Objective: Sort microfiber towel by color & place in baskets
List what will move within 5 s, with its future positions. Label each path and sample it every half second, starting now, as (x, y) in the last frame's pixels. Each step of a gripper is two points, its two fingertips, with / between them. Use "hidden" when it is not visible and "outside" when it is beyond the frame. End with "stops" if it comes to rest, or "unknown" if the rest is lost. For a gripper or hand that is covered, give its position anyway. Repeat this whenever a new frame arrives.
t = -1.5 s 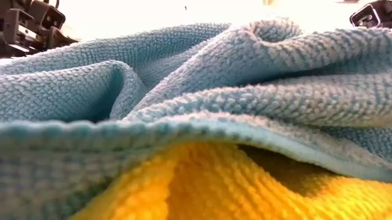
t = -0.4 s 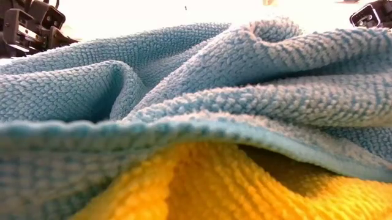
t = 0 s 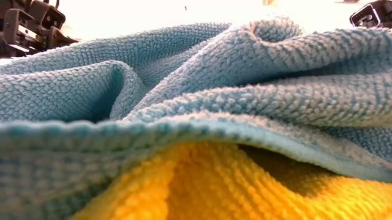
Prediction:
robot's right gripper: (320, 48)/(318, 49) (320, 48)/(318, 50) (320, 48)/(318, 50) (320, 48)/(318, 49) (320, 48)/(318, 49) (320, 48)/(318, 49) (311, 53)/(310, 54) (298, 59)/(298, 59) (288, 63)/(288, 63) (280, 53)/(280, 53) (263, 37)/(263, 37)

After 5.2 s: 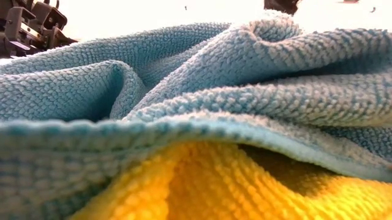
yellow microfiber towel: hidden hidden hidden hidden hidden hidden (176, 57) (140, 54) (87, 75) hidden hidden
robot's left gripper: (99, 52)/(99, 52) (99, 52)/(99, 52) (99, 52)/(99, 52) (99, 52)/(99, 52) (98, 30)/(98, 30) outside outside (125, 1)/outside outside (100, 15)/(98, 7) (97, 19)/(95, 10)
robot's right gripper: (248, 40)/(248, 40) (229, 75)/(229, 75) (218, 106)/(221, 108) (203, 122)/(208, 122) (208, 101)/(208, 101) (217, 34)/(217, 34) (193, 9)/(193, 9) (143, 2)/(143, 2) (108, 30)/(109, 30) (64, 30)/(73, 42) (115, 46)/(123, 56)

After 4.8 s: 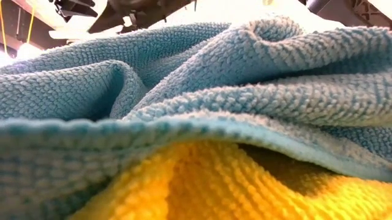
robot's left gripper: (98, 17)/(96, 9) (97, 19)/(95, 10) (98, 21)/(97, 12) (123, 39)/(124, 32) (154, 52)/(159, 45) (182, 68)/(188, 66) (193, 103)/(200, 102) (192, 121)/(199, 120) (197, 110)/(197, 110) (188, 46)/(188, 46) outside
robot's right gripper: (92, 33)/(103, 47) (137, 57)/(141, 63) (202, 50)/(203, 51) (252, 50)/(252, 50) (286, 57)/(286, 57) (285, 61)/(285, 61) stops

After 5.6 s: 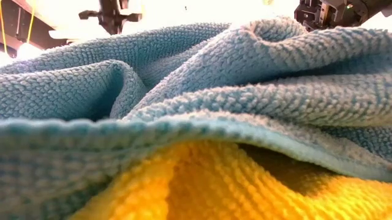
robot's left gripper: (119, 46)/(119, 46) (118, 96)/(118, 96) (122, 122)/(122, 122) (120, 129)/(125, 129) (123, 109)/(129, 108) (138, 78)/(144, 76) (173, 45)/(173, 44) (175, 24)/(175, 24) (157, 23)/(157, 23) (120, 18)/(120, 18) (112, 24)/(112, 24)
robot's right gripper: (283, 63)/(283, 63) (283, 63)/(283, 63) (281, 64)/(281, 64) (279, 64)/(279, 64) (280, 65)/(280, 65) (281, 66)/(281, 66) (281, 66)/(281, 66) (282, 67)/(282, 67) (277, 48)/(277, 48) (265, 27)/(265, 27) (277, 28)/(276, 34)

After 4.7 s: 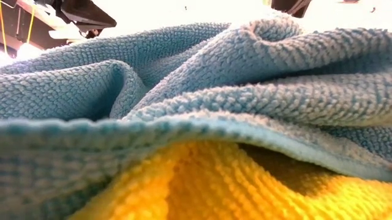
blue microfiber towel: (193, 104) (193, 104) (195, 103) (199, 82) (198, 71) (196, 60) (208, 49) (200, 52) (158, 69) (123, 88) (119, 111)
robot's left gripper: (116, 23)/(116, 23) (111, 26)/(111, 26) (110, 26)/(110, 26) (124, 11)/(121, 2) outside outside outside (212, 11)/(212, 11) (159, 23)/(159, 23) (140, 65)/(140, 65) (135, 111)/(135, 110)
robot's right gripper: (275, 29)/(275, 29) (275, 45)/(273, 58) (274, 78)/(274, 80) outside outside outside outside outside (227, 7)/(232, 14) (216, 38)/(224, 43) (215, 40)/(224, 45)

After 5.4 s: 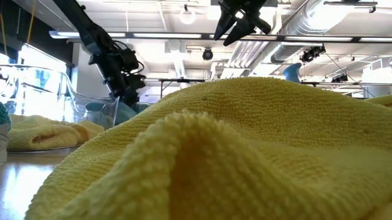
robot's left gripper: (133, 117)/(136, 115) (126, 93)/(131, 92) (116, 106)/(122, 104) (113, 131)/(121, 130) (120, 99)/(127, 98) (119, 116)/(126, 116) (119, 124)/(127, 124) (128, 82)/(134, 80) (146, 67)/(150, 63) (166, 44)/(168, 38) (173, 20)/(171, 12)
robot's right gripper: (215, 40)/(224, 45) (215, 40)/(224, 45) (215, 41)/(223, 45) (215, 41)/(224, 45) (215, 40)/(224, 45) (215, 40)/(224, 45) (215, 40)/(224, 45) (226, 52)/(234, 56) (260, 89)/(267, 93) (331, 59)/(328, 67) outside

